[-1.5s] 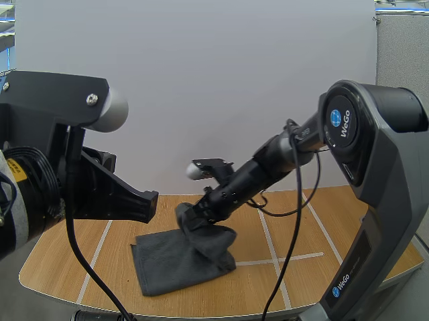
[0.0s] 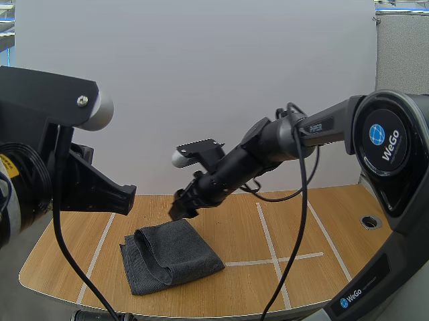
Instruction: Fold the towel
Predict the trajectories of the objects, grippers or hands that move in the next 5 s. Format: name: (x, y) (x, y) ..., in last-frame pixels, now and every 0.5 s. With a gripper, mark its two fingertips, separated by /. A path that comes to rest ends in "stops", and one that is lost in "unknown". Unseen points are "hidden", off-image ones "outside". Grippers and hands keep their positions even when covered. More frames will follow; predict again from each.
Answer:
robot's left gripper: (90, 158)/(90, 158) (104, 179)/(104, 179) (121, 195)/(121, 195) (119, 186)/(119, 186) (119, 186)/(119, 186) (120, 188)/(120, 188) (126, 202)/(126, 202) (134, 208)/(139, 211) (131, 213)/(141, 215) (111, 220)/(119, 218) (119, 242)/(140, 234)
robot's right gripper: (180, 216)/(201, 206) (217, 218)/(231, 213) (228, 203)/(228, 203) (228, 199)/(228, 199) (224, 195)/(224, 195) (249, 235)/(249, 235) (254, 235)/(254, 235) stops

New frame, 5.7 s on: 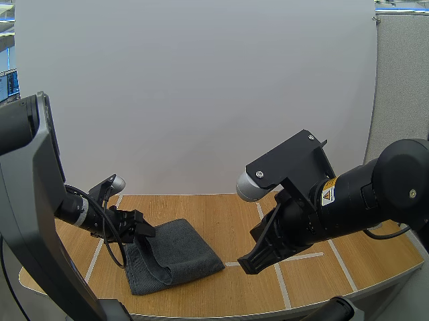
dark gray towel: (172, 256) (172, 256) (172, 256) (171, 255) (168, 251) (165, 250) (161, 249) (157, 249) (149, 247) (145, 245) (145, 245)
robot's left gripper: (128, 239)/(150, 233) (127, 240)/(149, 234) (138, 244)/(158, 236) (149, 243)/(162, 239) (157, 216)/(158, 216) (152, 211)/(153, 210) (148, 207)/(149, 207) (145, 211)/(145, 211) (148, 196)/(149, 195) (150, 194)/(150, 194) (151, 192)/(151, 191)
robot's right gripper: (252, 236)/(252, 236) (251, 236)/(251, 236) (251, 236)/(251, 236) (251, 236)/(251, 236) (251, 236)/(251, 236) (253, 236)/(253, 236) (253, 236)/(253, 236) (249, 239)/(249, 239) (194, 260)/(194, 260) (166, 271)/(166, 271) (146, 275)/(146, 275)

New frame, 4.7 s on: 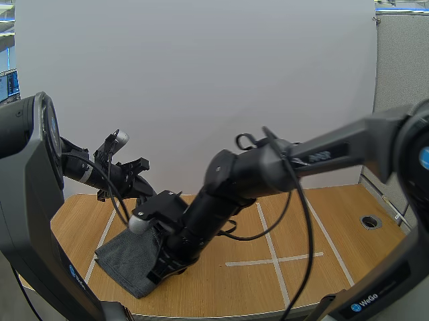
dark gray towel: (145, 245) (145, 244) (147, 240) (154, 234) (160, 231) (164, 233) (165, 236) (165, 238) (165, 235) (167, 234) (169, 234)
robot's left gripper: (150, 193)/(151, 192) (151, 192)/(151, 191) (151, 191)/(152, 191) (149, 194)/(150, 193) (151, 201)/(151, 200) (152, 213)/(152, 212) (157, 245)/(157, 245) (153, 249)/(154, 248) (146, 237)/(147, 237) (151, 243)/(151, 243) (154, 243)/(155, 242)
robot's right gripper: (155, 278)/(155, 278) (148, 278)/(148, 278) (147, 276)/(147, 276) (178, 252)/(178, 252) (176, 242)/(176, 242) (187, 225)/(187, 225) (209, 209)/(209, 209) (210, 215)/(210, 215) (192, 213)/(192, 213) (188, 212)/(188, 212) (186, 219)/(200, 213)

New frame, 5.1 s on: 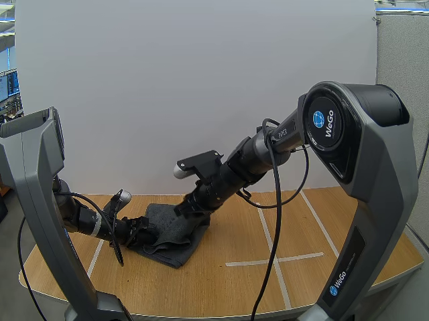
dark gray towel: (170, 234) (171, 233) (169, 233) (179, 233) (179, 233) (179, 233) (179, 233) (179, 233) (175, 230) (172, 230) (172, 231)
robot's left gripper: (155, 242)/(156, 242) (155, 244)/(165, 236) (148, 227)/(163, 221) (125, 190)/(144, 195) (127, 207)/(145, 210) (147, 217)/(162, 218) (155, 229)/(168, 228) (163, 228)/(171, 227) (160, 218)/(160, 218) (155, 220)/(156, 220) (155, 228)/(156, 228)
robot's right gripper: (183, 214)/(197, 208) (179, 226)/(182, 225) (181, 232)/(184, 230) (193, 231)/(196, 230) (191, 207)/(194, 206) (211, 197)/(215, 195) (223, 195)/(227, 192) (223, 196)/(227, 193) (223, 196)/(227, 194) (225, 217)/(229, 215) (205, 220)/(205, 220)

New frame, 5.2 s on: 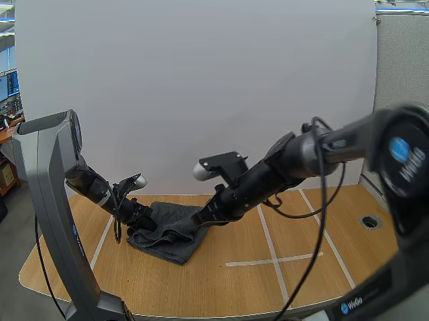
dark gray towel: (172, 231) (172, 231) (172, 231) (172, 231) (176, 237) (174, 236) (173, 234) (165, 232) (158, 230) (150, 228) (150, 228)
robot's left gripper: (155, 228)/(155, 228) (155, 228)/(155, 227) (155, 228)/(155, 227) (154, 227)/(155, 227) (158, 230)/(159, 230) (154, 229)/(155, 229) (154, 228)/(154, 228) (153, 228)/(154, 227) (145, 217)/(146, 218) (128, 213)/(132, 215) (125, 210)/(138, 215)
robot's right gripper: (199, 225)/(200, 225) (179, 238)/(193, 224) (169, 236)/(180, 217) (175, 225)/(176, 223) (173, 238)/(174, 236) (172, 268)/(185, 247) (175, 227)/(178, 222) (180, 236)/(180, 236) (196, 242)/(196, 242) (209, 251)/(209, 251) (190, 225)/(190, 225)

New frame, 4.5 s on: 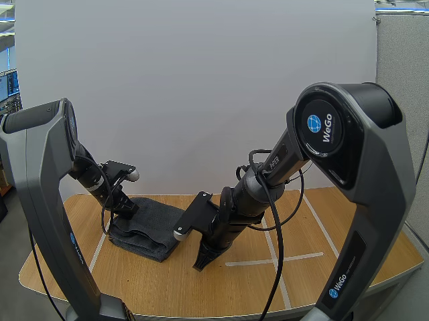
dark gray towel: (150, 228) (150, 228) (150, 228) (150, 228) (150, 228) (151, 229) (180, 237) (196, 241) (196, 241) (196, 241) (200, 243)
robot's left gripper: (128, 213)/(132, 215) (125, 210)/(138, 215) (125, 196)/(134, 199) (126, 206)/(126, 206) (129, 229)/(129, 229) (136, 233)/(136, 233) (172, 238)/(172, 238) (179, 235)/(179, 235) (165, 219)/(165, 219) (162, 231)/(162, 231) (173, 238)/(173, 238)
robot's right gripper: (209, 251)/(209, 251) (190, 225)/(190, 225) (166, 211)/(166, 211) (164, 217)/(164, 217) (179, 234)/(179, 234) (201, 236)/(201, 236) (225, 205)/(225, 205) (227, 208)/(227, 208) (221, 222)/(221, 222) (222, 231)/(222, 231) (236, 229)/(236, 229)

